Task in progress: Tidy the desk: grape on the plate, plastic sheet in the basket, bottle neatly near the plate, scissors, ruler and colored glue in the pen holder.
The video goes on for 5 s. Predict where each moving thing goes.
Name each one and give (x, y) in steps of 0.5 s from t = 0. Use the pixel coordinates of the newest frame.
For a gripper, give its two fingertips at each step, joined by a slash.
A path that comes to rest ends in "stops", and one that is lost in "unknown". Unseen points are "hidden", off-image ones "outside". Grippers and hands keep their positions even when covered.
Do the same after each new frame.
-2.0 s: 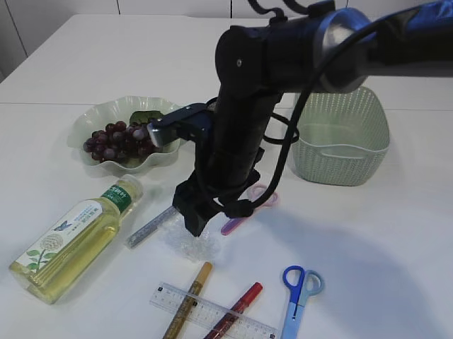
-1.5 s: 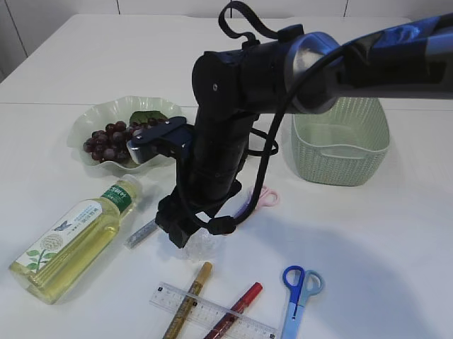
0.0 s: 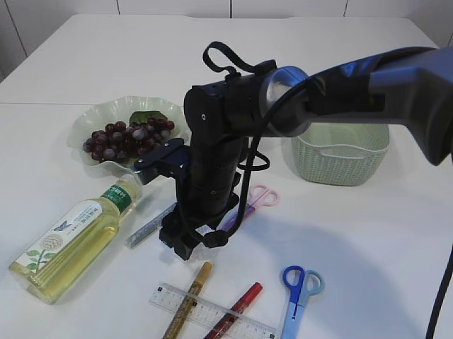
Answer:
crumpled clear plastic sheet: (190, 240) (193, 244) (195, 245) (197, 230) (202, 196) (254, 147) (343, 100) (359, 103) (321, 137) (317, 135) (317, 135)
robot's right gripper: (177, 260)/(201, 231) (178, 262)/(202, 233) (188, 250)/(192, 245) (190, 245)/(193, 243) (188, 205)/(191, 203) (236, 134)/(239, 132) (330, 95)/(333, 95) (351, 95)/(354, 94) (335, 101)/(366, 96) (334, 97)/(367, 94) (400, 140)/(444, 136)

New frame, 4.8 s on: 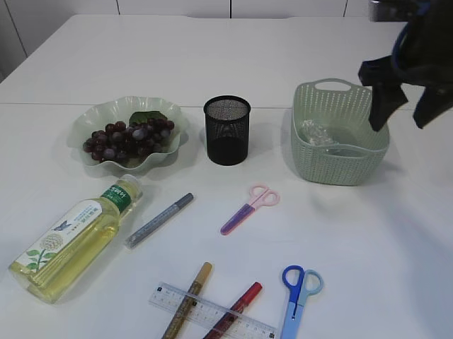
bottle of yellow tea: (75, 240) (75, 240) (75, 240) (75, 240) (75, 240) (75, 240) (75, 240) (73, 240) (71, 240) (67, 237) (61, 227)
robot's left gripper: outside outside/(4, 149) (27, 183)/(66, 199) (69, 175)/(102, 190) (76, 179)/(112, 195) (78, 203)/(112, 221) (84, 220)/(115, 237) (87, 223)/(116, 239) (90, 228)/(114, 242) (84, 230)/(106, 241) (84, 212)/(109, 221)
robot's right gripper: (366, 124)/(405, 121) outside outside outside outside stops

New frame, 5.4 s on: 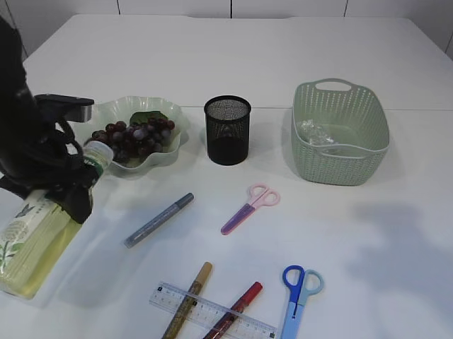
bottle of yellow tea: (47, 223) (21, 200) (26, 154) (41, 119) (54, 135) (78, 146) (82, 150) (87, 153) (90, 156) stops
robot's left gripper: (64, 210)/(93, 217) (26, 184)/(59, 188) (25, 154)/(57, 158) (38, 92)/(71, 98) (51, 129)/(82, 135) (87, 135)/(115, 142) (95, 142)/(122, 148) (96, 142)/(122, 148) (93, 145)/(122, 152) (90, 143)/(124, 151) (79, 136)/(116, 143)

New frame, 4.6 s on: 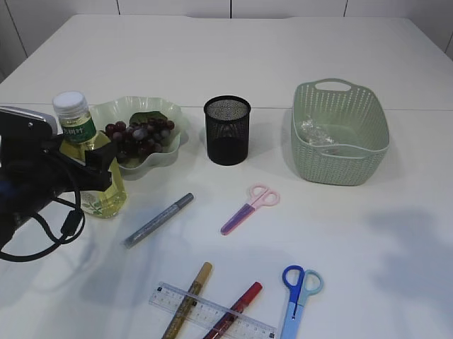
robot's left gripper: (89, 141)/(124, 149) (75, 128)/(112, 135) (51, 81)/(93, 87) (30, 64)/(73, 70) outside/(23, 62) outside/(21, 50) (91, 62)/(122, 75) (186, 103)/(210, 113) (237, 161)/(257, 172) (241, 193)/(259, 204) (252, 193)/(271, 204)

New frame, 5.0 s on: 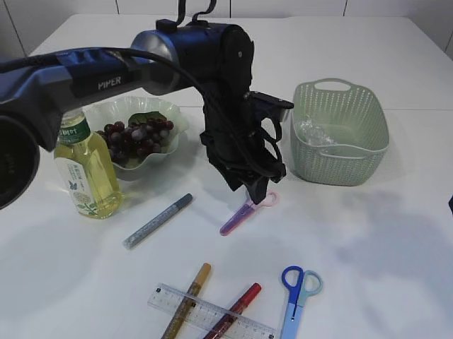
robot's left gripper: (252, 193)/(271, 204) (248, 203)/(266, 215) (247, 210)/(265, 222) (246, 213)/(265, 225) (249, 214)/(267, 226) (250, 215)/(268, 226) (250, 215)/(268, 226) (250, 215)/(268, 226) (245, 215)/(264, 224) stops

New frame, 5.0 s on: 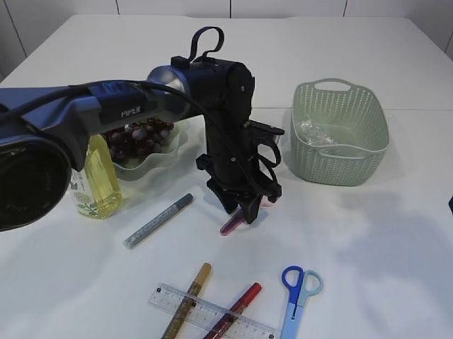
pink and purple scissors: (251, 208) (251, 208) (251, 208) (247, 207) (246, 207) (246, 207) (246, 206) (248, 206) (242, 203) (240, 189) (247, 173)
robot's left gripper: (244, 216)/(262, 225) (243, 216)/(259, 226) (242, 216)/(256, 224) (243, 216)/(253, 223) (243, 217)/(250, 221) (243, 217)/(249, 220) (245, 216)/(252, 219) (250, 217)/(257, 220) (244, 212)/(252, 215) (242, 201)/(249, 204) (247, 187)/(254, 190)

